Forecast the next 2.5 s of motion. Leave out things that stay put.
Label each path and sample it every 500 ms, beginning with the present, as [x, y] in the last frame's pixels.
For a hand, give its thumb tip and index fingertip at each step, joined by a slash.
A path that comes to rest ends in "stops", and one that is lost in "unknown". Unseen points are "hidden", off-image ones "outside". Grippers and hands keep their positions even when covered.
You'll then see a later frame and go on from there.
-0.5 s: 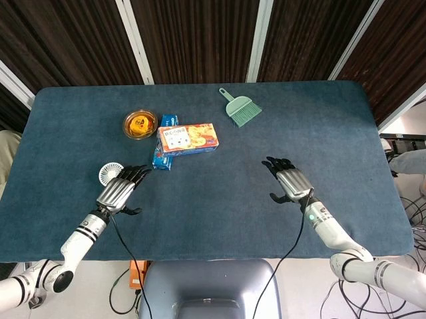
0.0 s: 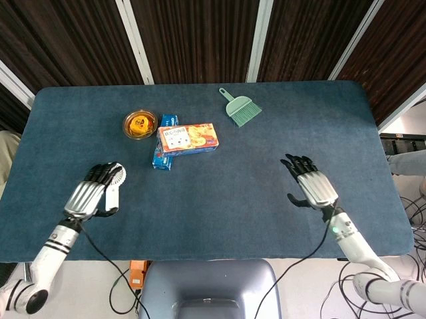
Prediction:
left robot hand: [118, 209]/[122, 168] [98, 217]/[104, 203] [110, 197]/[113, 188] stops
right robot hand: [288, 194]/[280, 160] [345, 230]/[347, 191] [345, 233]/[347, 194] stops

